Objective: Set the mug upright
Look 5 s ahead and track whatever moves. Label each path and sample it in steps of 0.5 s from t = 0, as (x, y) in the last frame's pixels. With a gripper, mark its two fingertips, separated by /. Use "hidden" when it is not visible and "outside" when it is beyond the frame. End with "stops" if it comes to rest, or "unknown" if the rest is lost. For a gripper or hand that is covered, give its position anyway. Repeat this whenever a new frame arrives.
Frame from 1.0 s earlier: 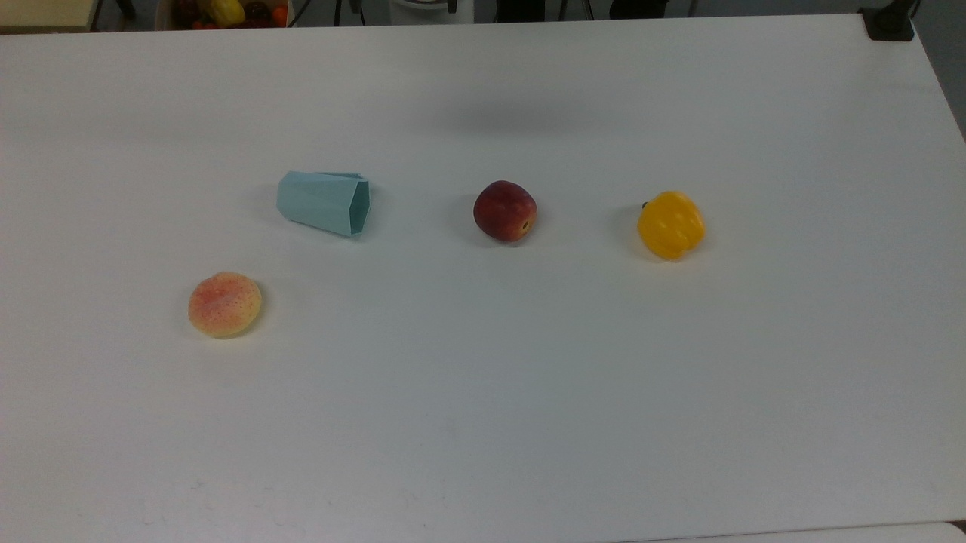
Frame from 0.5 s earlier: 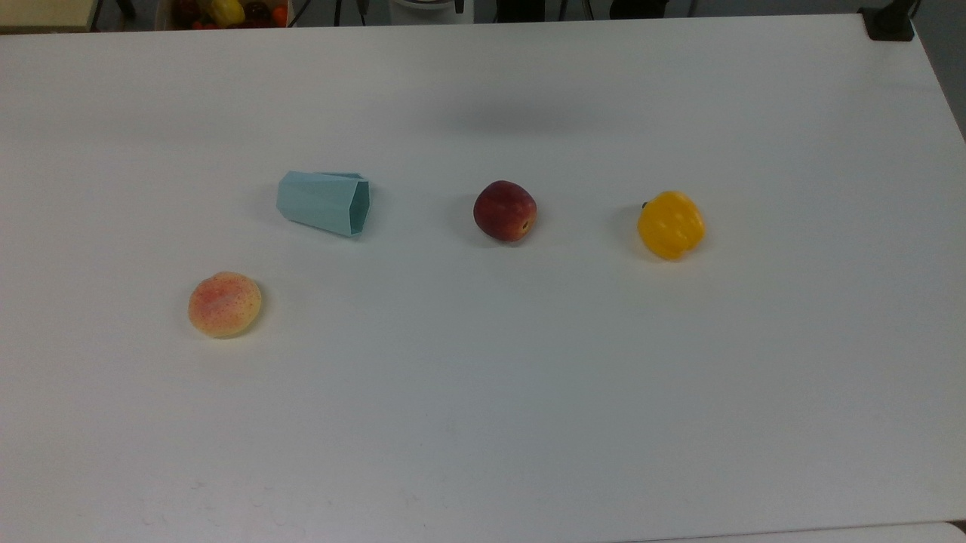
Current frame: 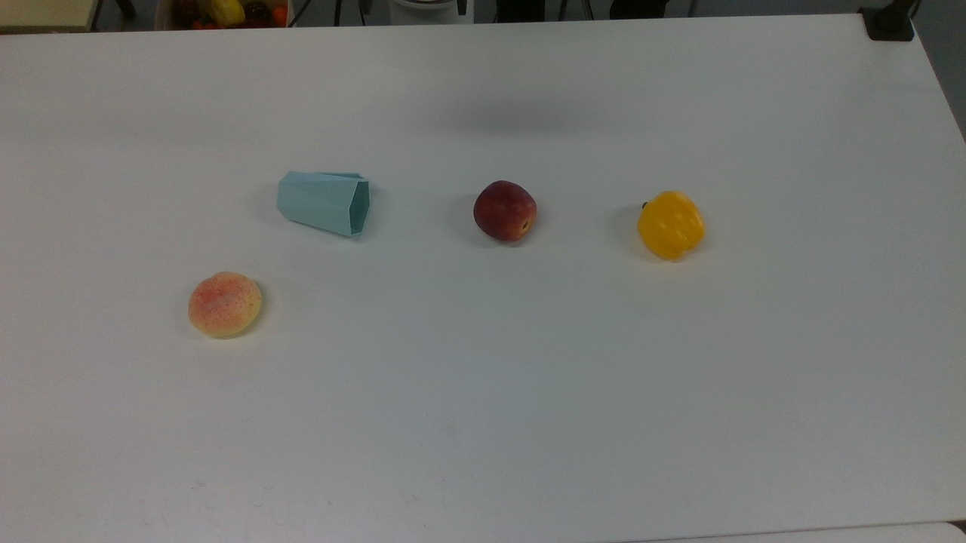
light blue hexagonal mug: (323, 202) (323, 202) (323, 202) (323, 202) (323, 202) (321, 201) (312, 197) (320, 192) (332, 186) (367, 176) (400, 171)
robot gripper: (367, 14)/(462, 15) (405, 30)/(497, 41) (396, 98)/(480, 123) (368, 147)/(440, 178) (335, 180)/(400, 210) (286, 181)/(351, 213) (280, 179)/(339, 207) (285, 183)/(330, 201) (294, 185)/(331, 194) (329, 181)/(359, 180) (363, 184)/(392, 176)

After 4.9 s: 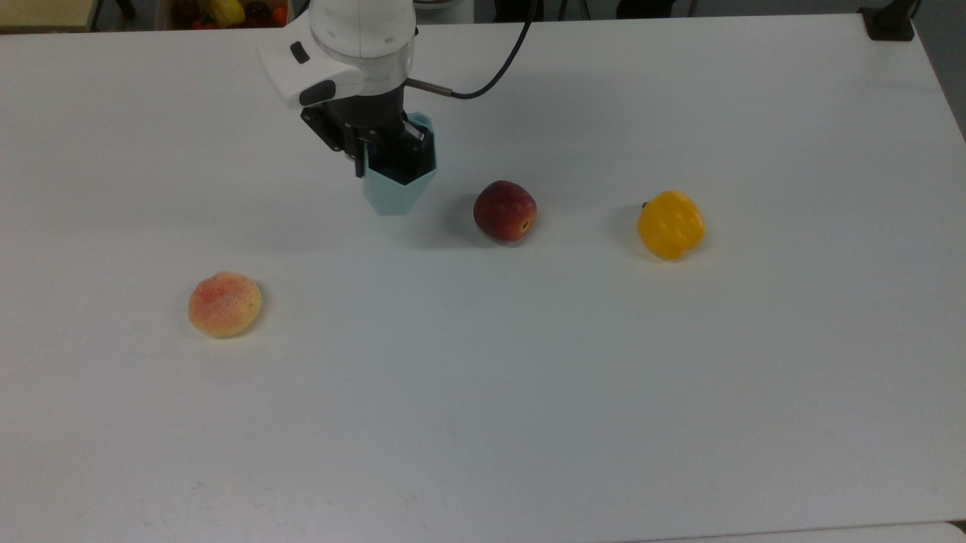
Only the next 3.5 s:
light blue hexagonal mug: (398, 164) (403, 185) (408, 215) (414, 235) stops
robot gripper: (359, 175)/(389, 169) (371, 207)/(399, 192) (381, 242)/(408, 221) (377, 265)/(418, 238) (361, 256)/(427, 228) (341, 213)/(421, 187) outside outside

